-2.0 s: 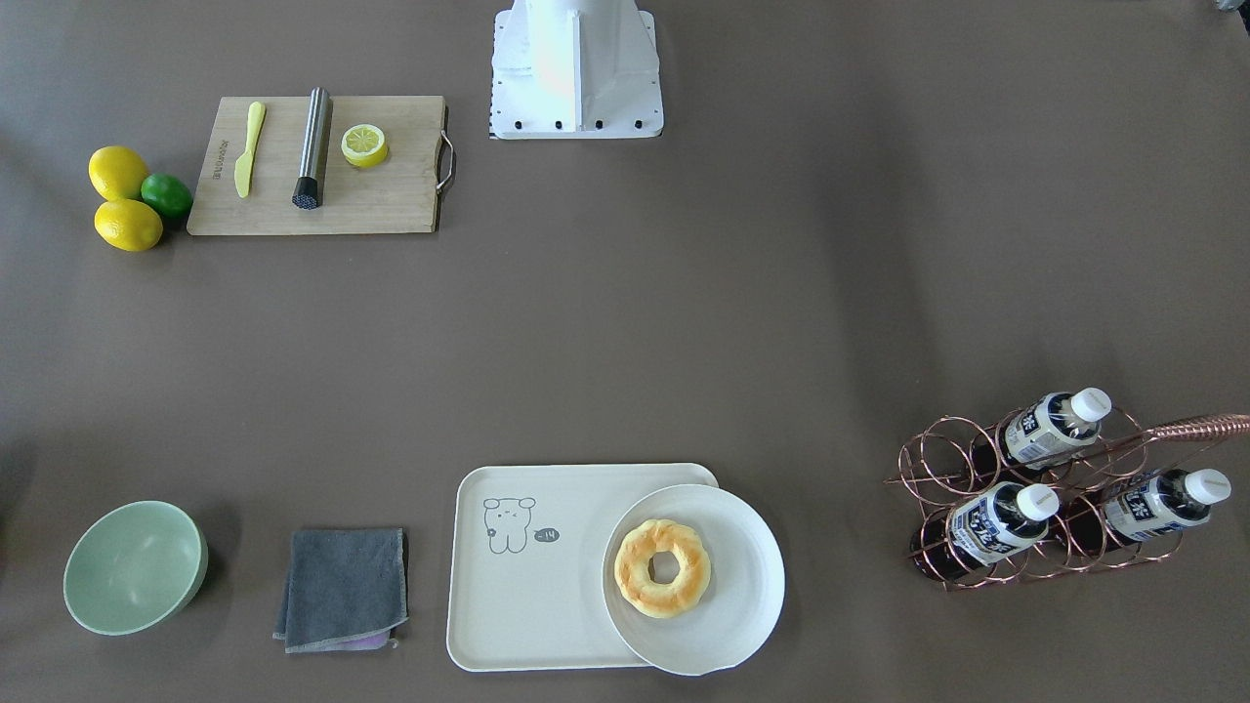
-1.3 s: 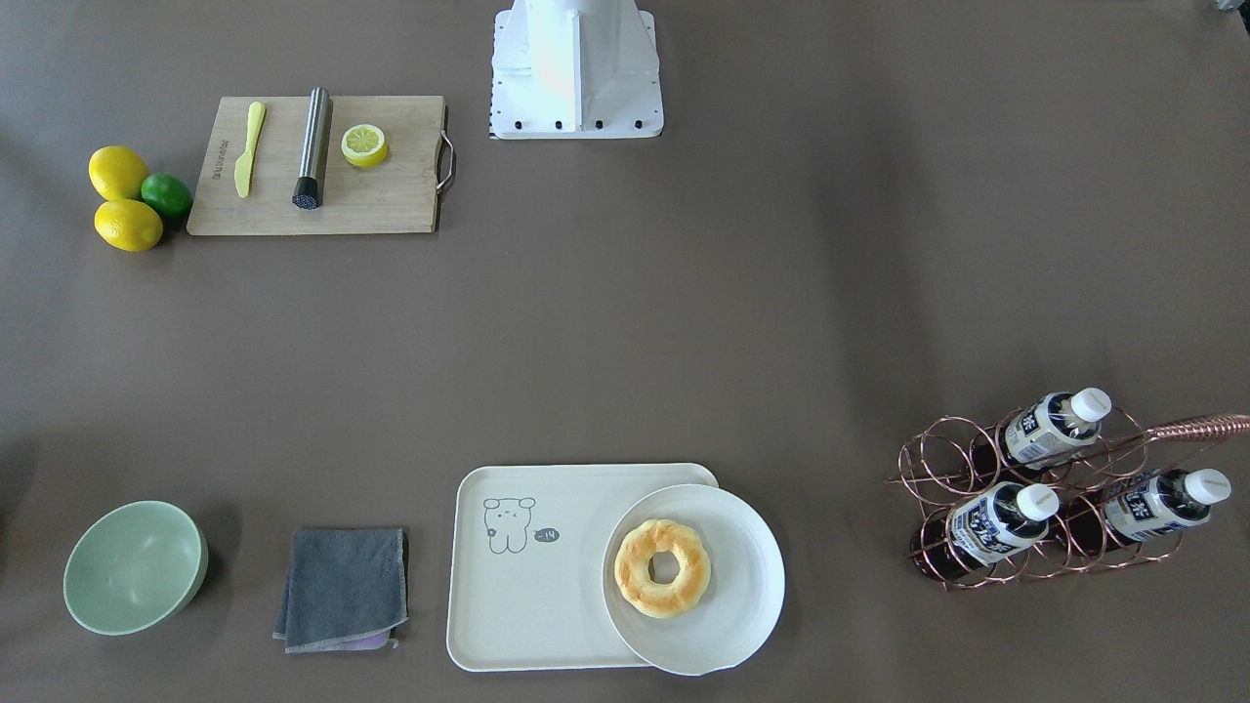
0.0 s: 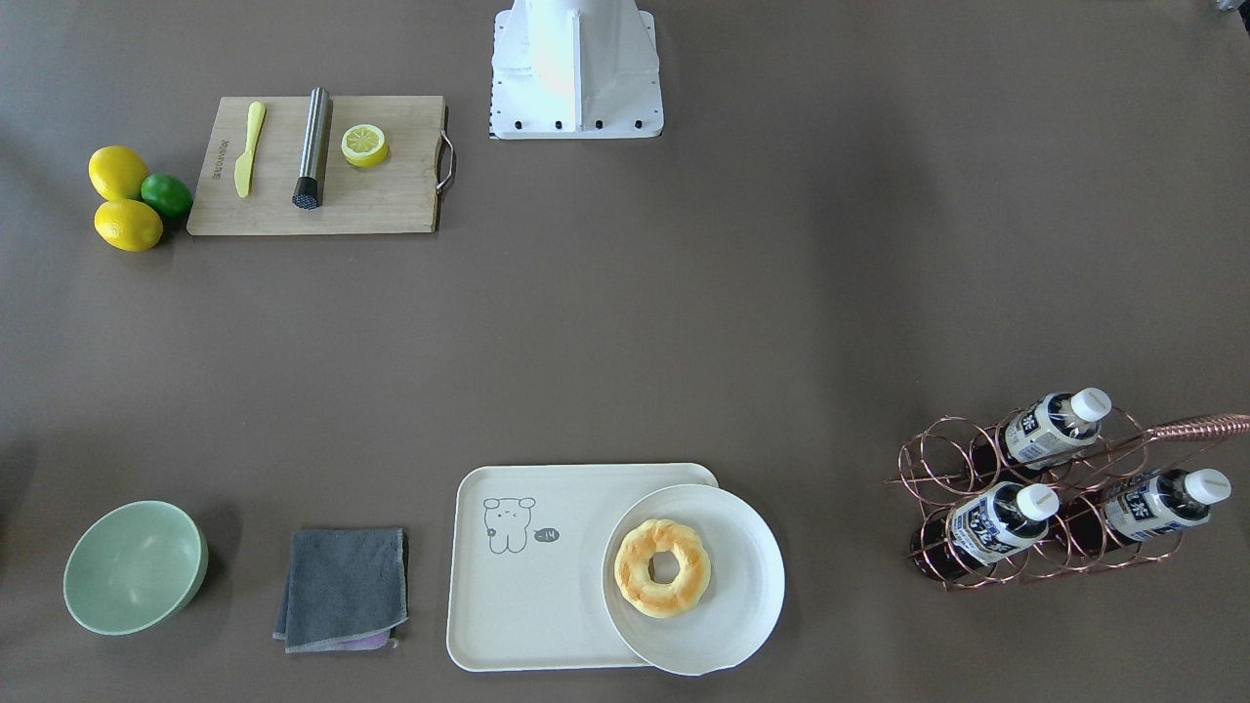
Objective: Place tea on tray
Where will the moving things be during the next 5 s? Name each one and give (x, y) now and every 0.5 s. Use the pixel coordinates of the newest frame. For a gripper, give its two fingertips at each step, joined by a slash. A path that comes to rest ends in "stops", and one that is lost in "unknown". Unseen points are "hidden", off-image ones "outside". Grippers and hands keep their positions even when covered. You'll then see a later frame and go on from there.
robot's left gripper: outside outside outside outside (1234, 340)/(1146, 331) (1139, 373)/(1057, 369) (1114, 399)/(1047, 394) (1099, 407)/(1049, 403) (1104, 410)/(1057, 406) (1109, 412)/(1061, 409) (1115, 414)/(1067, 411)

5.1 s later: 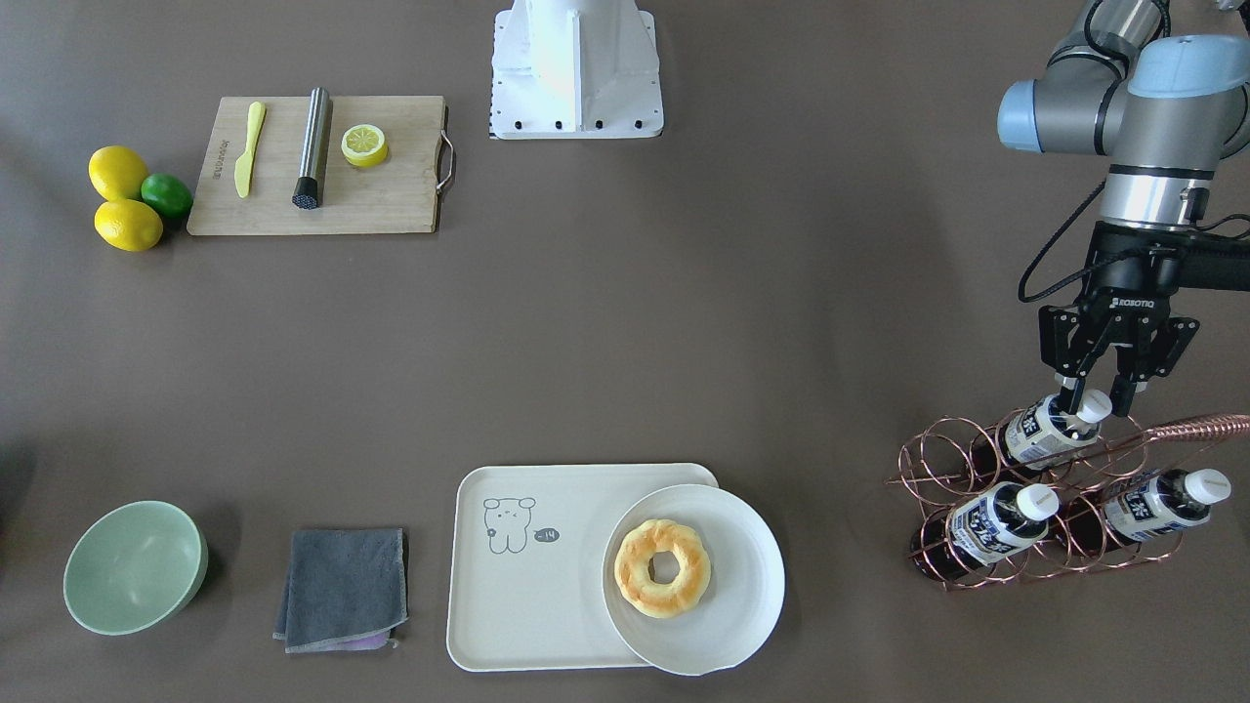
tea bottle with white cap: (1041, 432) (1077, 411) (1112, 391) (1091, 366) (944, 332) (743, 300) (596, 281) (586, 287) (576, 293) stops
robot's left gripper: (1115, 414)/(1067, 411) (1115, 418)/(1084, 416) (1215, 411)/(1181, 407) outside/(1227, 324) (1066, 299)/(1028, 285) (733, 268)/(702, 251) (598, 242)/(571, 229) (588, 248)/(563, 236) (585, 253)/(559, 241) (595, 232)/(532, 200) (671, 208)/(592, 163)

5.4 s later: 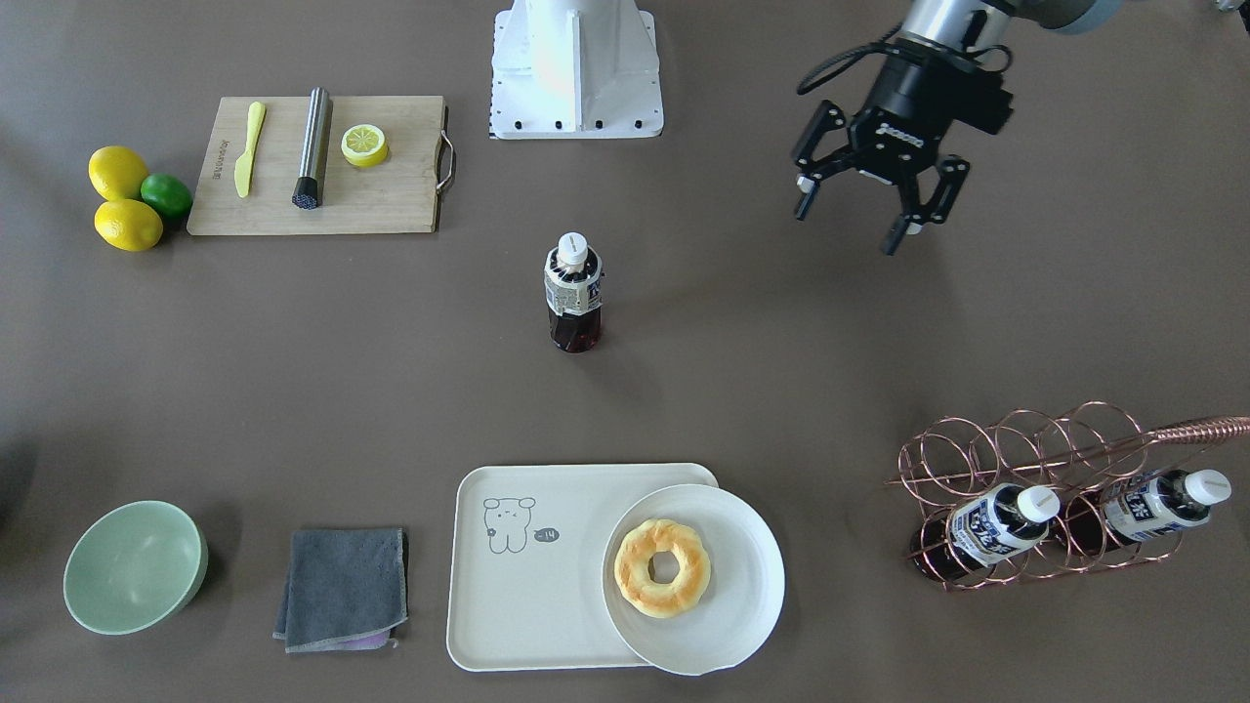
robot's left gripper: (877, 250)/(798, 217) (1151, 241)/(1070, 217) outside/(1196, 226) outside/(1203, 233) stops
robot's right gripper: outside (82, 281)/outside (409, 279)/(325, 296) (577, 218)/(489, 224) (610, 218)/(524, 217) (607, 227)/(524, 224) (607, 232)/(529, 230) (602, 235)/(532, 235) (598, 241)/(532, 240) (601, 248)/(536, 247) (597, 253)/(537, 253)

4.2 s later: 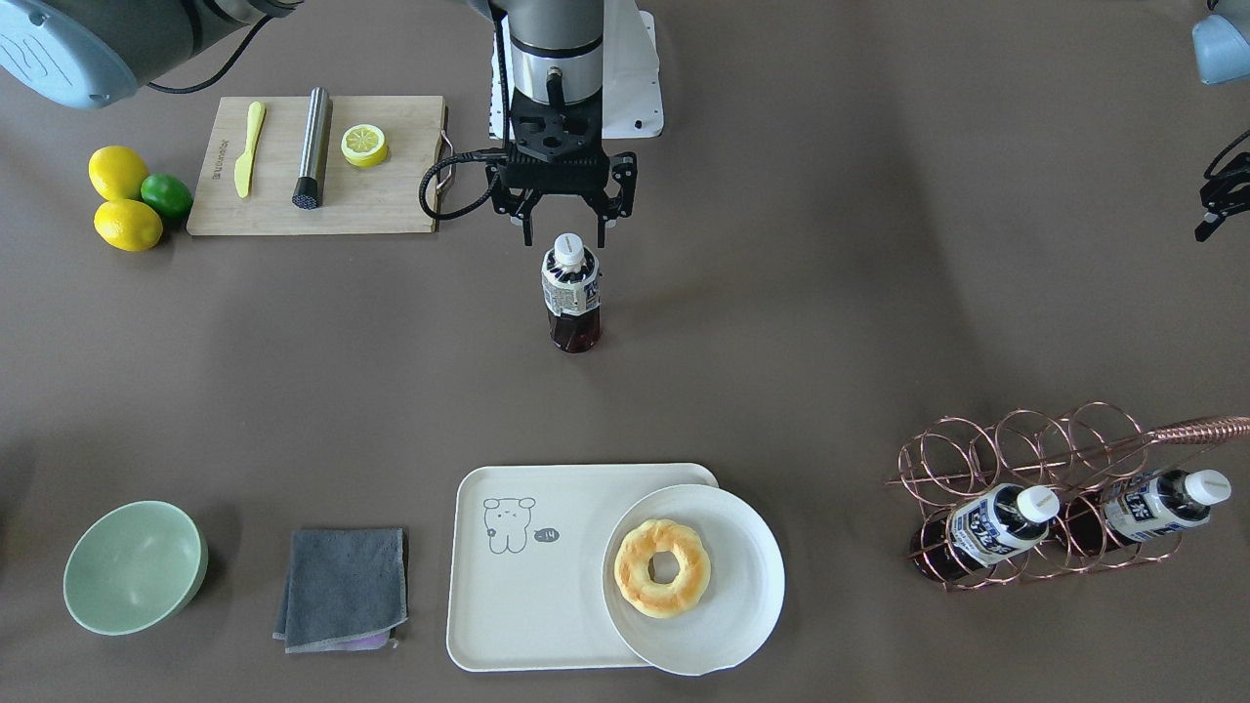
tea bottle with white cap: (572, 295) (572, 295) (572, 295) (555, 358) (536, 432) (516, 506) (508, 527) (503, 541) (498, 553) stops
robot's right gripper: (598, 242)/(532, 241) (602, 250)/(538, 250) (593, 253)/(540, 253) (584, 257)/(554, 257) (550, 310)/(517, 309) (529, 460)/(493, 458) (504, 521)/(468, 519) (502, 523)/(467, 521) (502, 523)/(467, 521) (504, 527)/(466, 526) (524, 528)/(437, 526)

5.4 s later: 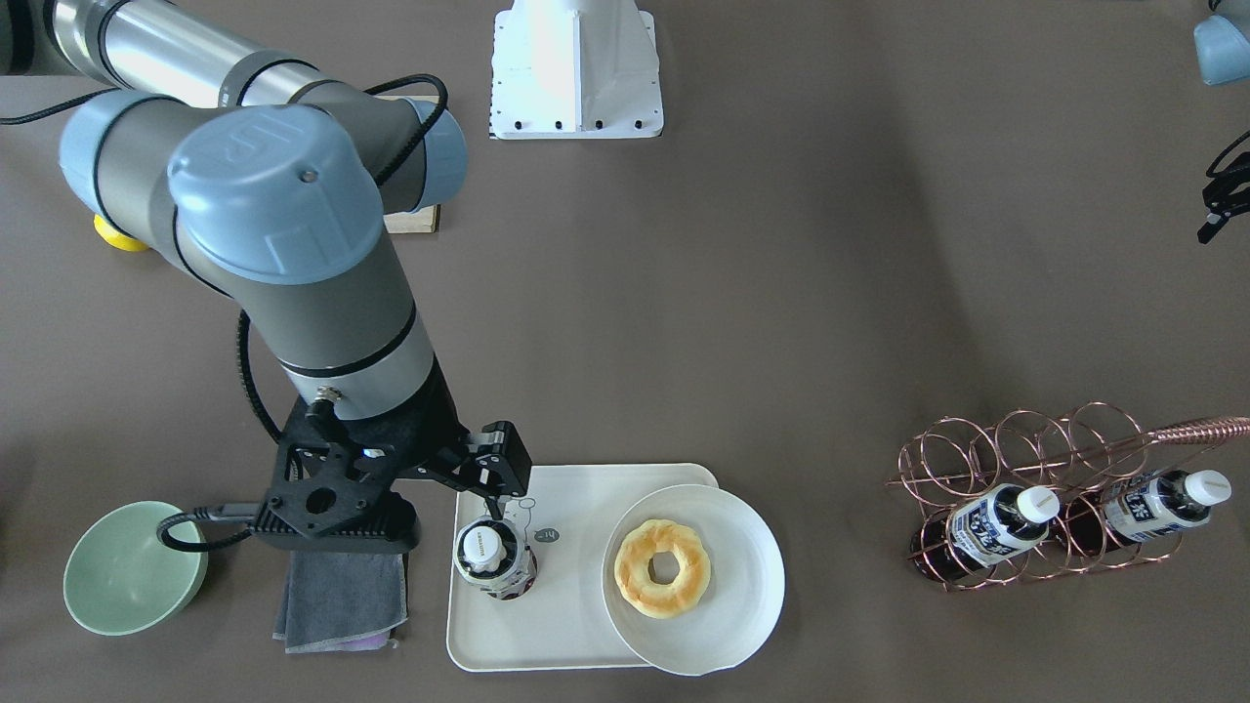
robot's left gripper: outside/(1207, 241) outside/(1222, 235) outside/(1245, 215) outside outside outside stops
robot's right gripper: (498, 512)/(391, 509) (281, 409)/(164, 419) (97, 342)/outside outside outside outside outside outside stops

